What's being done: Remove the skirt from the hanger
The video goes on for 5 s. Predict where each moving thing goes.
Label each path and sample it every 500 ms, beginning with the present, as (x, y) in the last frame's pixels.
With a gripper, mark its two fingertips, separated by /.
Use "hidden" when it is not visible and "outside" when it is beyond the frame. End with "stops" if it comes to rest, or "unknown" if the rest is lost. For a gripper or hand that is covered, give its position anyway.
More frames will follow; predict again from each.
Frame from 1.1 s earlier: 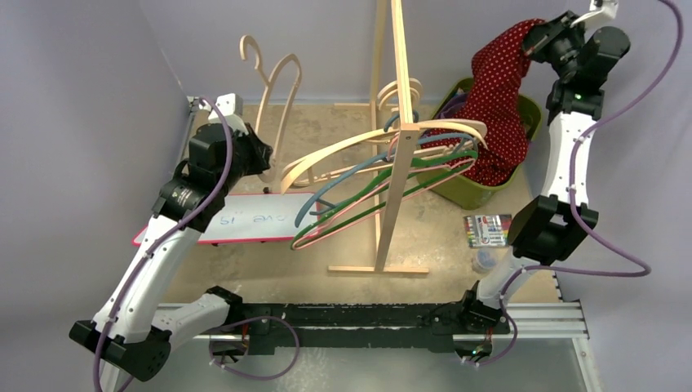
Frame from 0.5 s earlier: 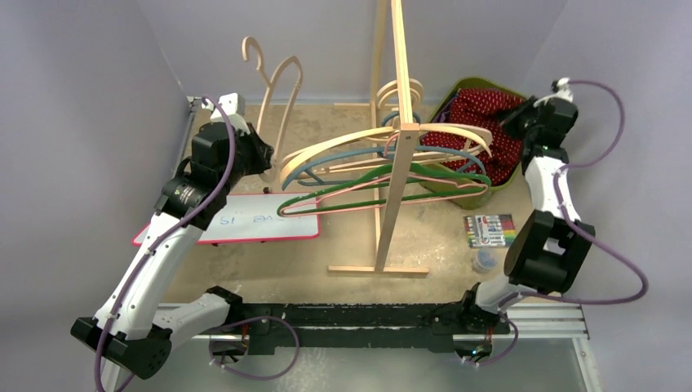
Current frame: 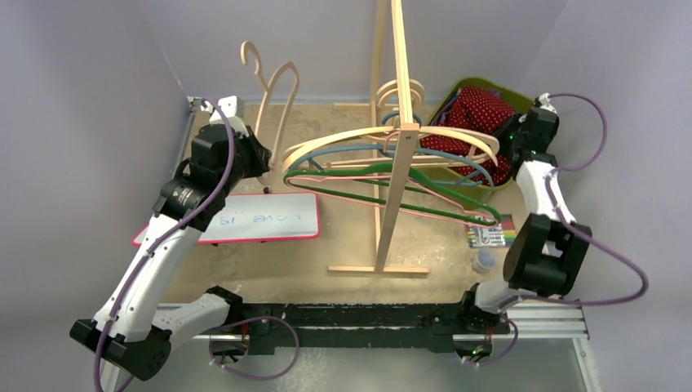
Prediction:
beige hanger: (271, 115) (283, 98) (301, 78) (362, 70) (416, 63) (432, 49) (426, 41) (417, 31) (409, 26) (396, 20) (388, 23)
green hanger: (390, 188) (393, 190) (395, 191) (396, 192) (398, 195) (402, 200) (395, 199) (384, 196) (379, 202) stops
thin pink hanger: (389, 192) (392, 193) (394, 195) (395, 197) (397, 200) (401, 205) (395, 203) (387, 201) (382, 207) stops
blue hanger: (394, 165) (396, 166) (398, 168) (400, 175) (402, 181) (407, 184) (398, 182) (383, 181) (375, 186) stops
beige hanger: (391, 149) (395, 151) (399, 153) (404, 160) (410, 168) (416, 178) (403, 179) (390, 176) (376, 178) stops
beige hanger: (390, 146) (394, 147) (397, 148) (405, 154) (412, 160) (413, 172) (397, 174) (379, 172) (369, 174) stops
robot's left gripper: (266, 152)/(268, 152) (255, 145)/(257, 145) (286, 117)/(288, 117) (330, 117)/(331, 116) (373, 94)/(373, 94) (383, 79)/(383, 79) (362, 81)/(362, 81) (359, 71)/(359, 70) (359, 67)/(359, 66) (356, 62)/(356, 61) (347, 58)/(347, 57)
robot's right gripper: (487, 135)/(492, 139) (475, 147)/(502, 161) (468, 165)/(498, 173) (466, 167)/(495, 174) stops

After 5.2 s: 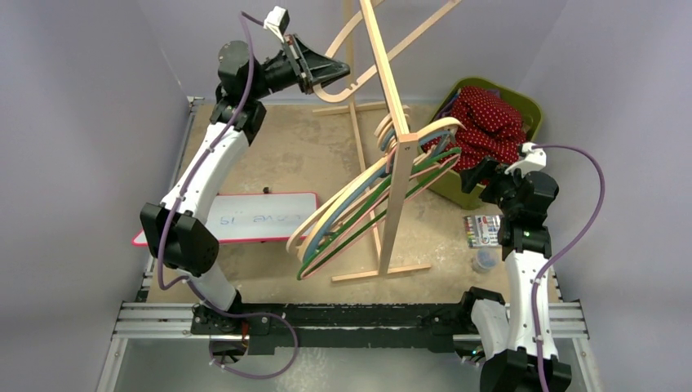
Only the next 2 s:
beige hanger: (386, 24) (375, 47) (353, 49) (366, 50) (365, 61)
green hanger: (381, 205) (382, 197) (389, 192) (390, 193) (396, 194)
thin pink hanger: (384, 209) (384, 201) (390, 196) stops
blue hanger: (376, 188) (379, 180) (387, 177) (389, 173) (397, 176)
beige hanger: (378, 179) (382, 172) (394, 170) (393, 170) (404, 173)
beige hanger: (371, 174) (374, 168) (386, 166) (385, 166) (396, 167)
robot's left gripper: (348, 67)/(348, 66) (338, 90)/(342, 87) (260, 101)/(284, 96) (177, 100)/(210, 90) (163, 94)/(196, 87)
robot's right gripper: (462, 171)/(492, 178) (462, 171)/(491, 178) (481, 148)/(512, 161) (511, 97)/(553, 104) (518, 137)/(580, 124)

